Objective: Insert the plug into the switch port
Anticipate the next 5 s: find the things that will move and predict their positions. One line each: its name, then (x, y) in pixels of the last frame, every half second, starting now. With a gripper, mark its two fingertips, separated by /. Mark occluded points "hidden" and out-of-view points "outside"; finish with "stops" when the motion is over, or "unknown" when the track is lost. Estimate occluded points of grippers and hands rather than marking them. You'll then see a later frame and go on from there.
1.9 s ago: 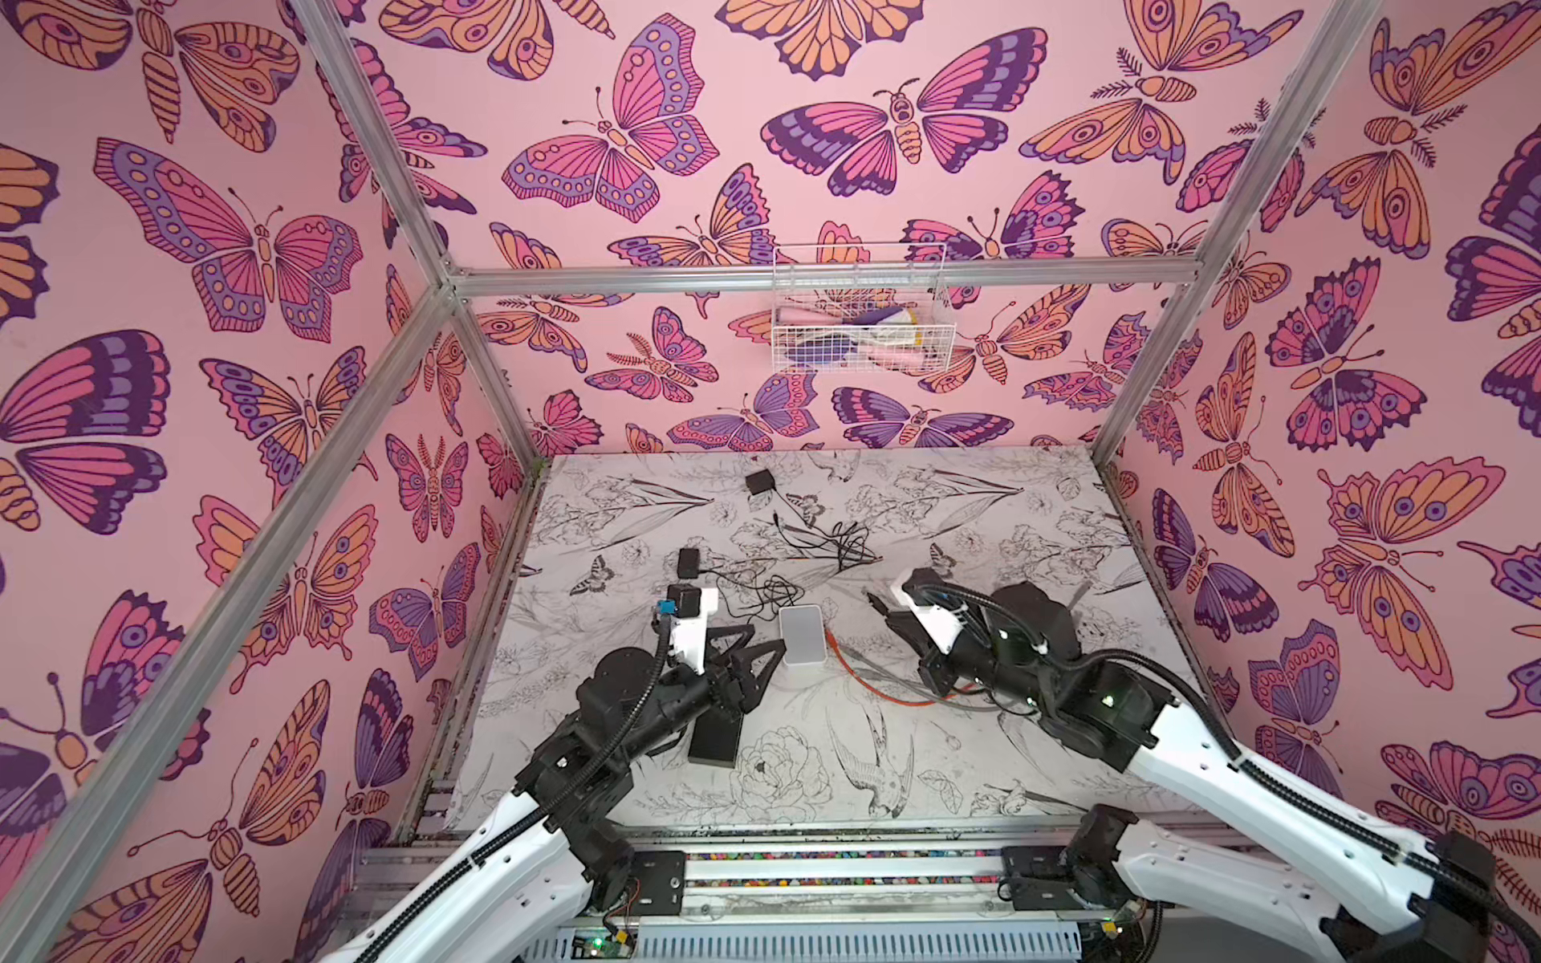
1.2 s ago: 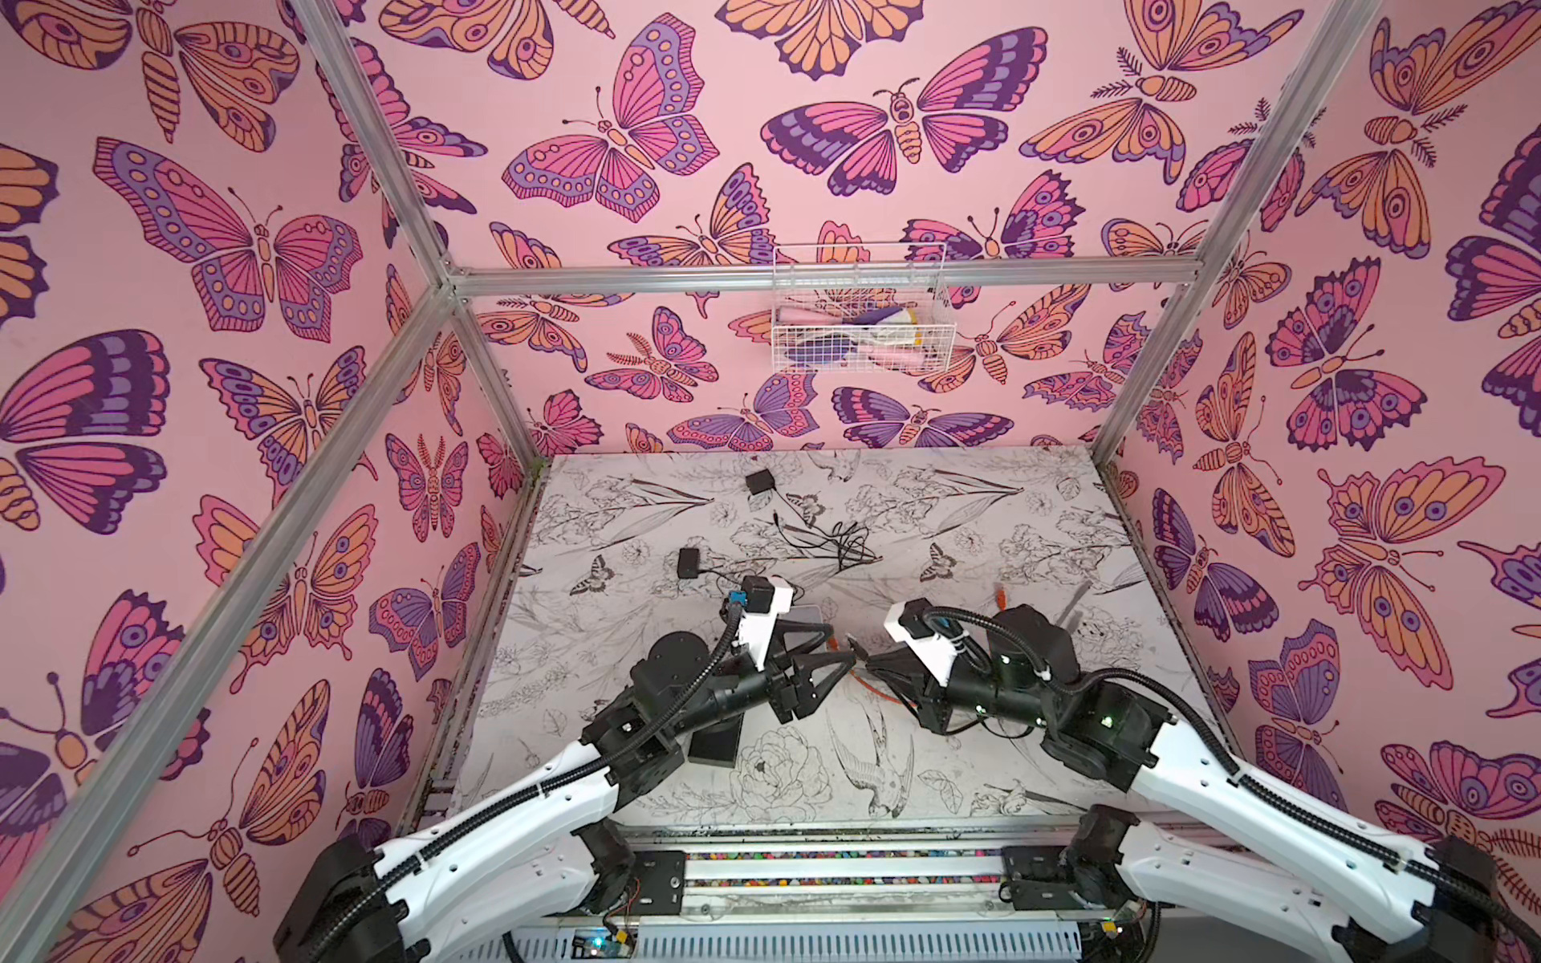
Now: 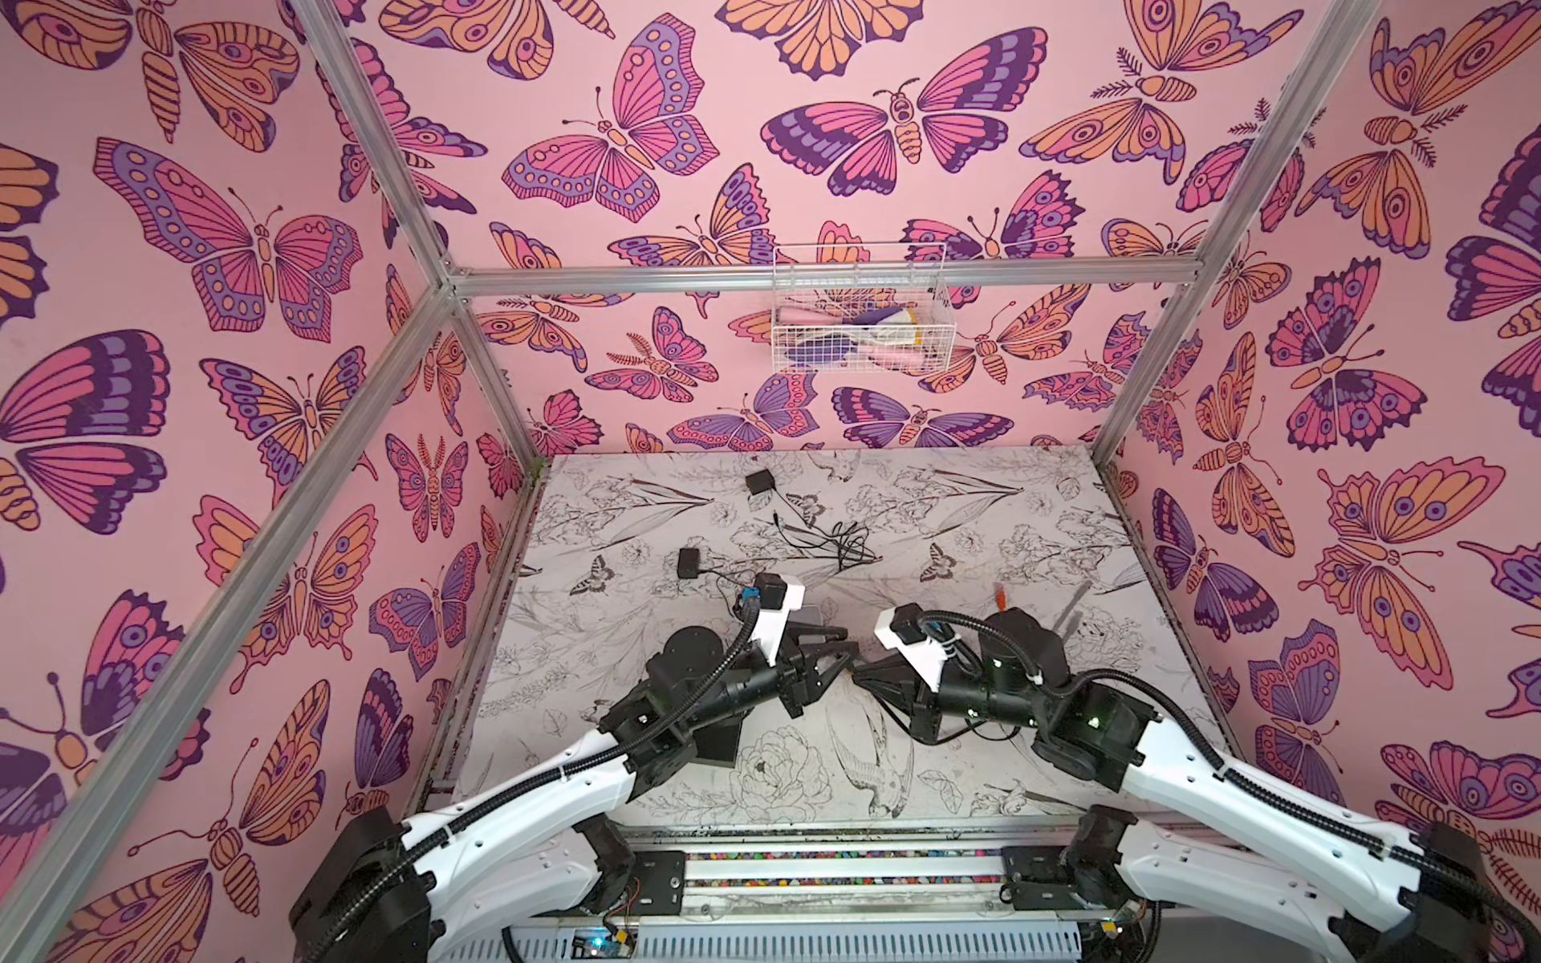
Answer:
left gripper: (848, 631)/(860, 648) (852, 637)/(856, 645) (848, 641)/(850, 648) (841, 647)/(844, 654) (828, 657)/(831, 665) (815, 667)/(817, 677) (808, 680)/(810, 688) stops
right gripper: (852, 669)/(852, 677) (848, 677)/(848, 684) (843, 679)/(843, 688) (838, 685)/(840, 695) (842, 688)/(845, 710) (848, 690)/(850, 726) (843, 693)/(846, 730) (829, 694)/(833, 726) (816, 696)/(819, 724) (809, 698)/(814, 722) (804, 710)/(811, 729)

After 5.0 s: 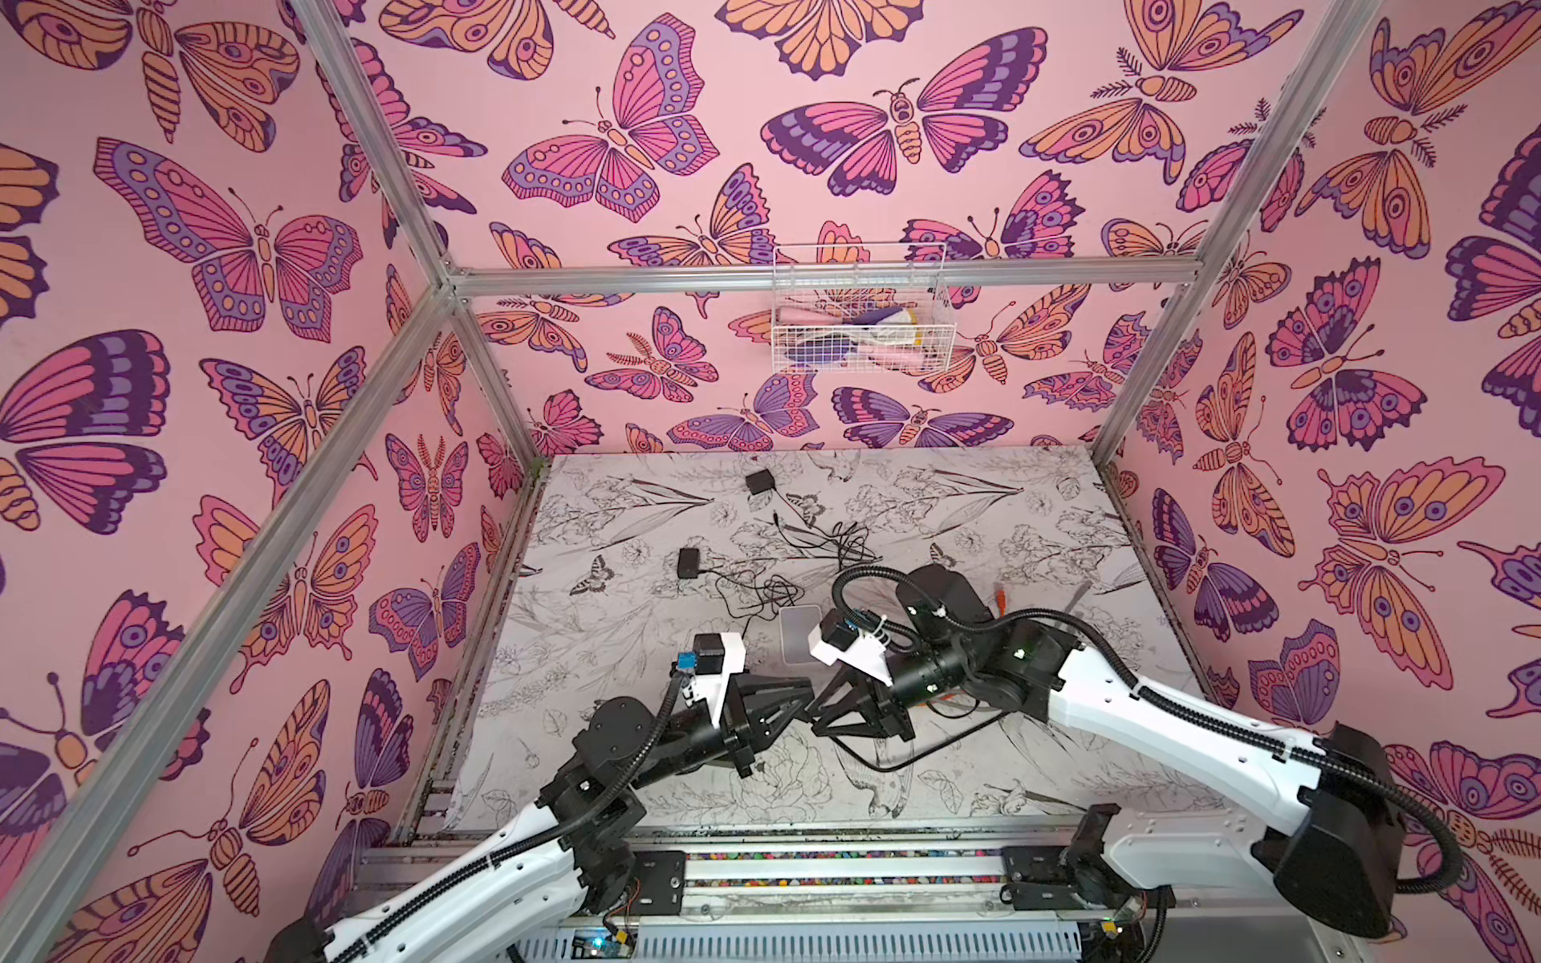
left gripper: (811, 684)/(814, 696) (804, 674)/(811, 696) (705, 643)/(739, 652) (704, 673)/(737, 683) (703, 703)/(734, 713) (711, 708)/(738, 721) (717, 717)/(738, 734) (717, 725)/(734, 745) stops
right gripper: (804, 710)/(811, 729) (802, 713)/(807, 722) (797, 693)/(804, 701) (786, 699)/(792, 708) (775, 705)/(780, 715) (773, 715)/(778, 724) (769, 729)/(774, 739) (762, 738)/(766, 747) stops

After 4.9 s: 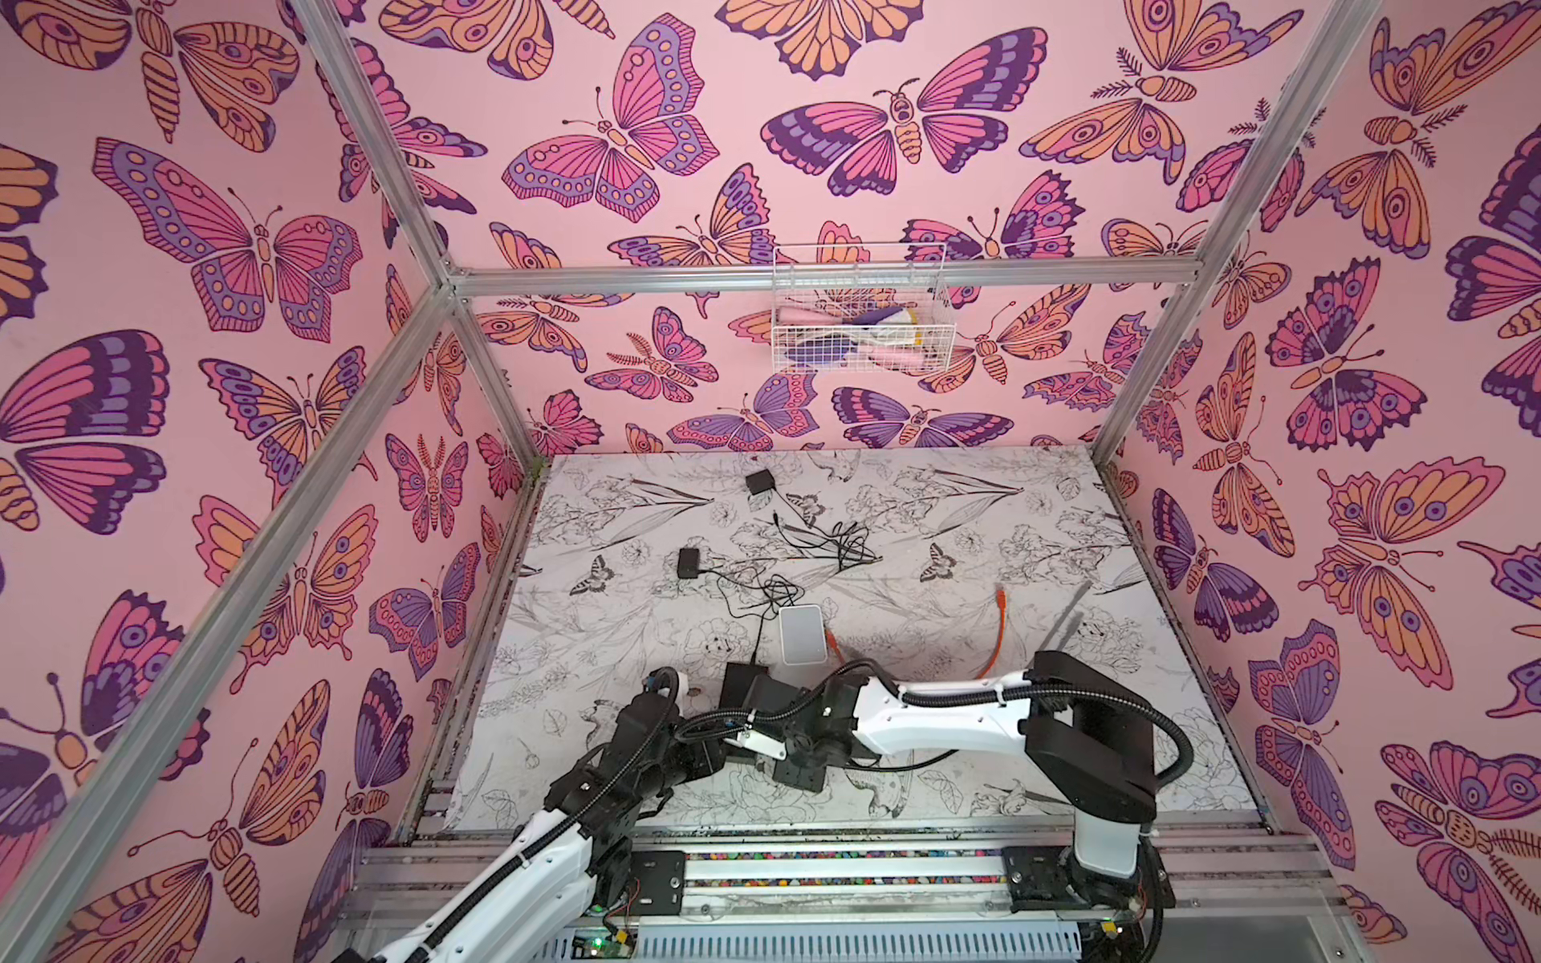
right gripper: (754, 739)/(758, 749) (754, 739)/(758, 749) (756, 744)/(761, 754) (756, 744)/(761, 754) (756, 744)/(761, 754) (754, 742)/(758, 751) (755, 735)/(762, 748) (772, 711)/(782, 730) (831, 646)/(845, 668) (852, 649)/(864, 670) (849, 642)/(861, 664)

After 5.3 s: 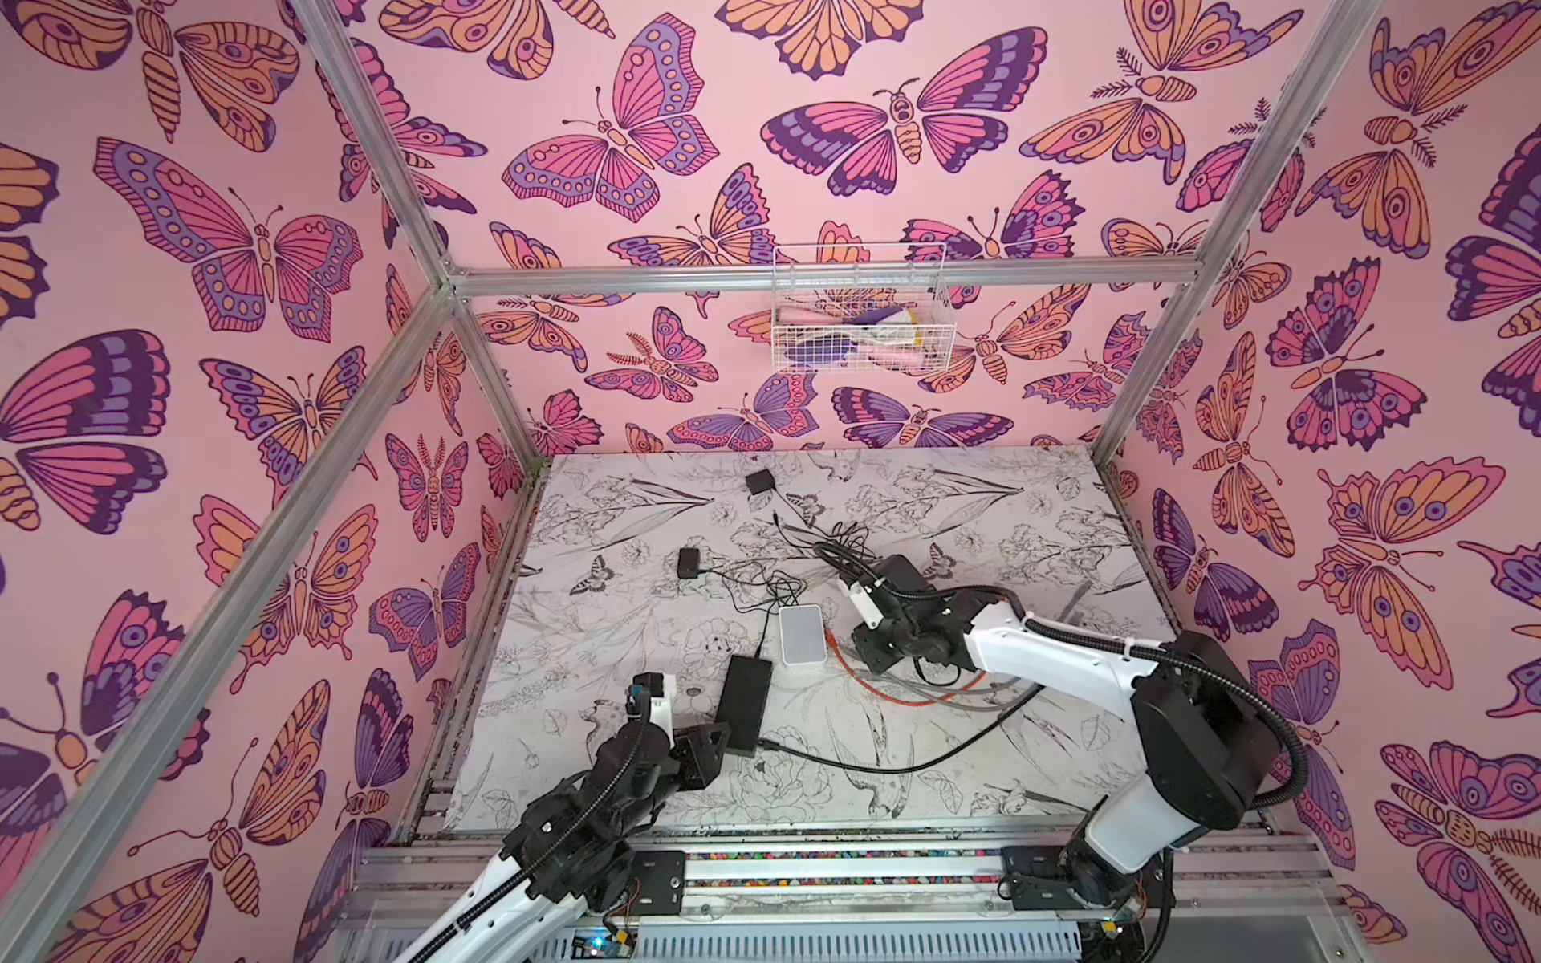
left gripper: (710, 725)/(727, 732) (710, 725)/(727, 732) (710, 725)/(727, 732) (710, 721)/(731, 728) (728, 691)/(749, 704) (752, 668)/(774, 685) (777, 649)/(799, 668) (791, 644)/(809, 660) (803, 642)/(815, 654) (814, 640)/(821, 648) (816, 640)/(821, 648)
right gripper: (848, 638)/(860, 660) (845, 648)/(855, 662) (847, 654)/(853, 662) (855, 634)/(860, 641) (890, 607)/(895, 616) (881, 619)/(885, 628) (859, 641)/(862, 648) (847, 653)/(849, 660) (836, 662)/(839, 669) (826, 672)/(828, 679) (824, 682)/(826, 689)

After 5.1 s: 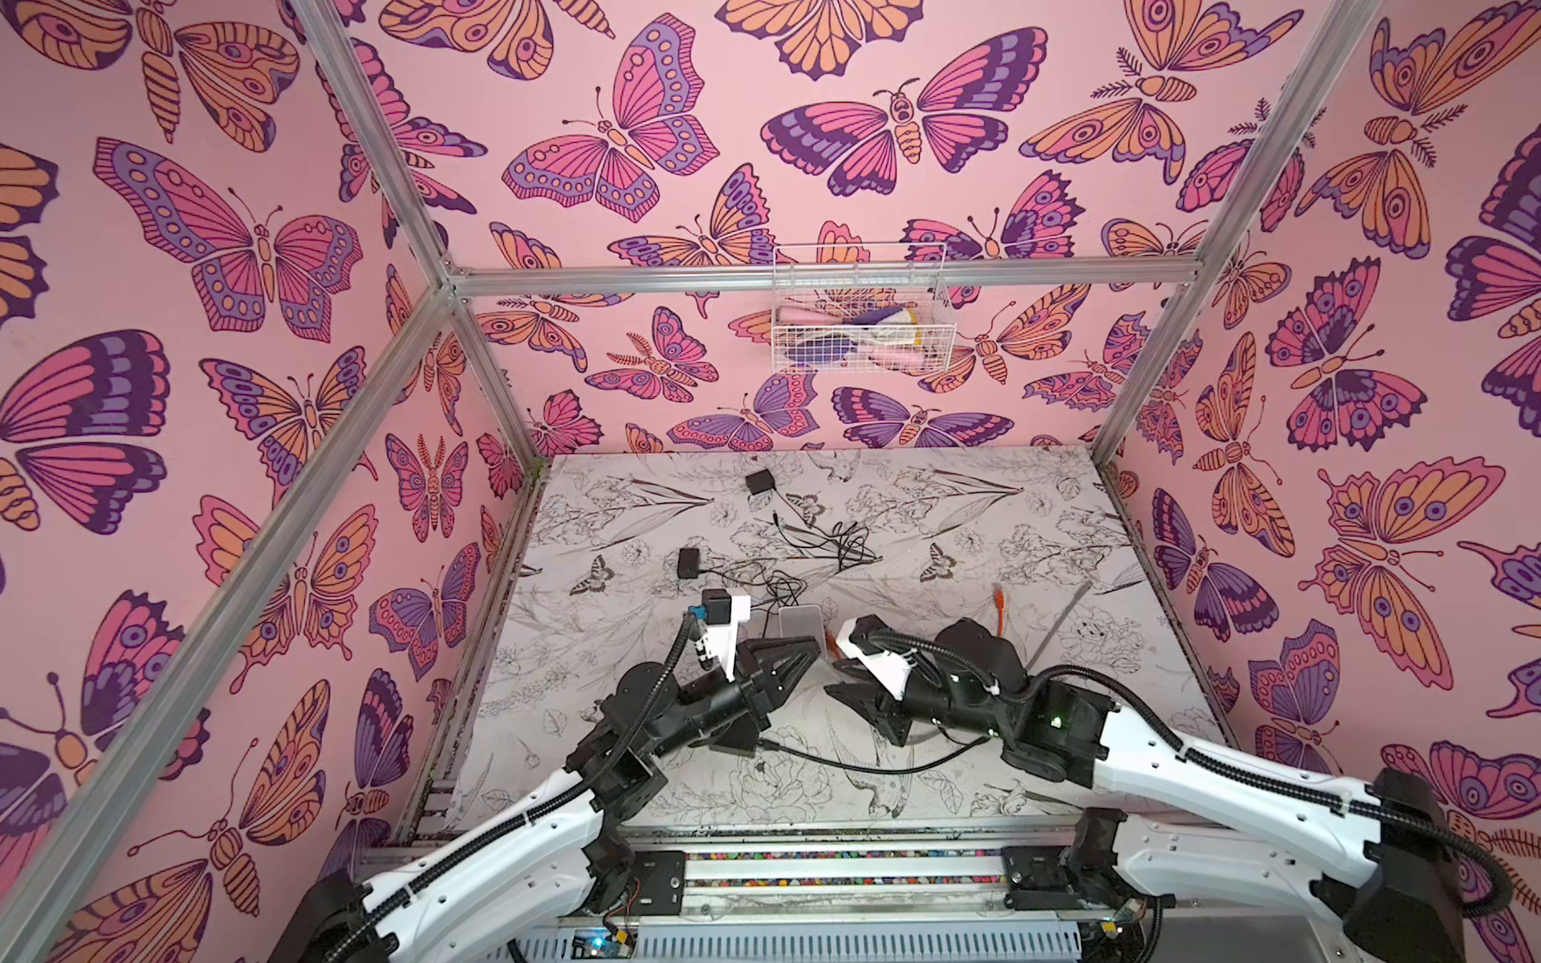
left gripper: (816, 640)/(821, 648) (819, 674)/(824, 686) (831, 686)/(833, 698) (833, 686)/(833, 701) (831, 686)/(833, 701) (829, 684)/(831, 699) (815, 665)/(823, 695) (774, 640)/(793, 667) (730, 640)/(751, 650) (722, 677)/(749, 686) (722, 681)/(749, 691)
right gripper: (824, 684)/(826, 691) (860, 677)/(848, 715) (850, 698)/(850, 737) (843, 703)/(843, 732) (840, 713)/(840, 722) (840, 716)/(840, 724) (842, 712)/(842, 719) (834, 697)/(835, 704) (811, 677)/(816, 684) (780, 677)/(785, 684) (768, 679)/(773, 686)

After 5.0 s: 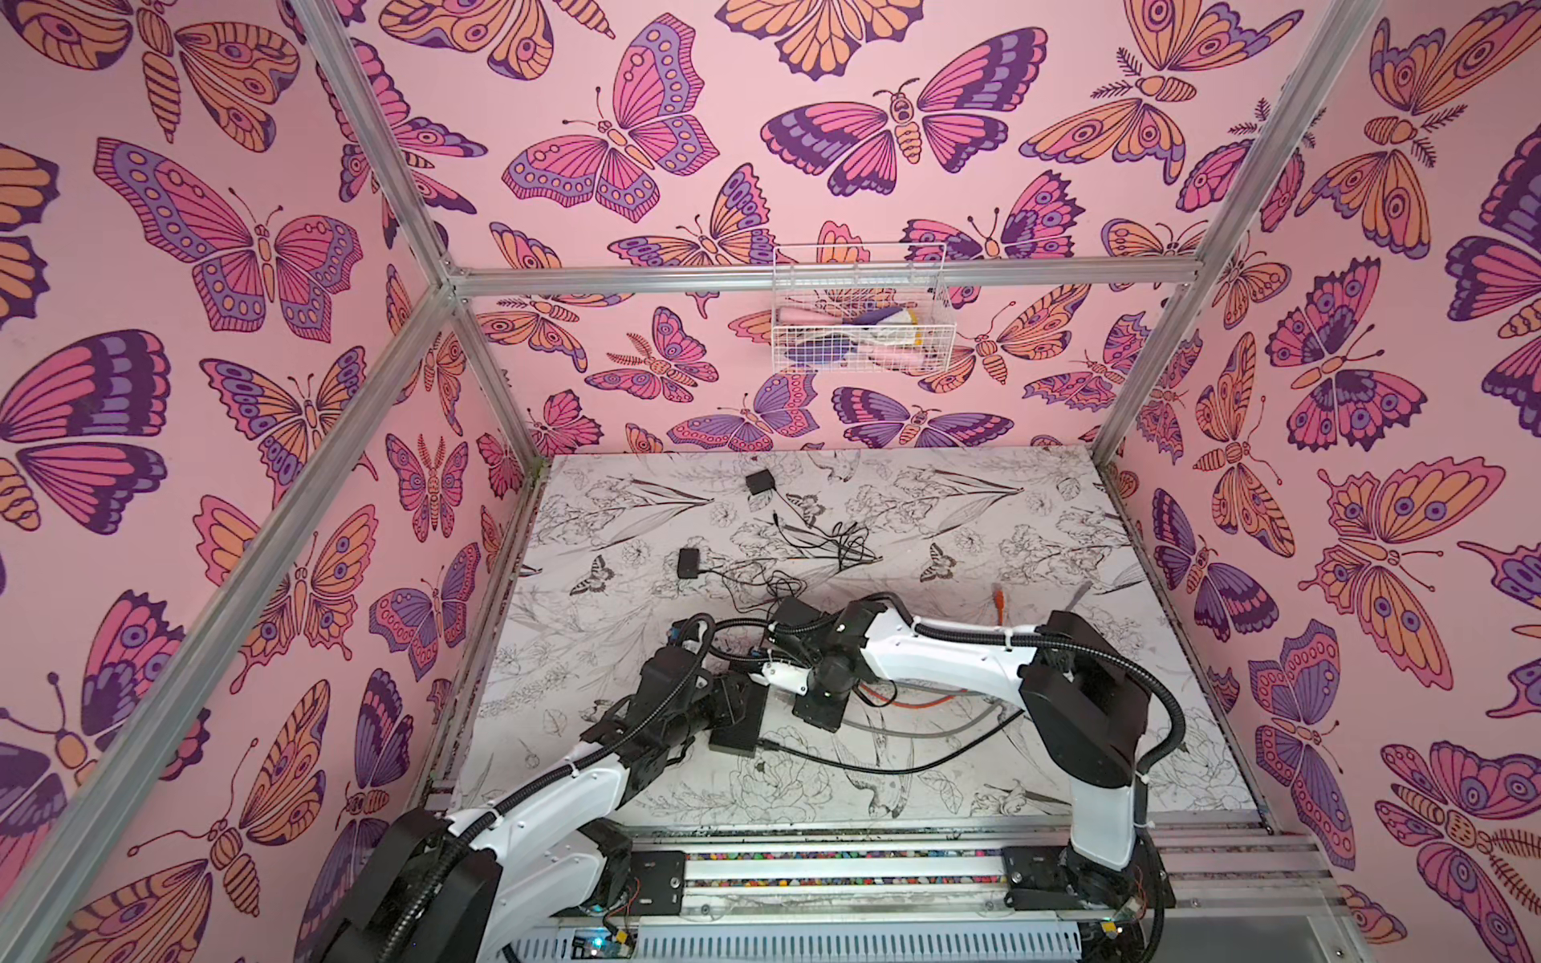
black ethernet cable: (929, 763) (929, 763) (929, 763) (929, 763) (929, 763) (929, 763) (930, 763) (932, 763) (934, 761) (949, 715) (944, 708)

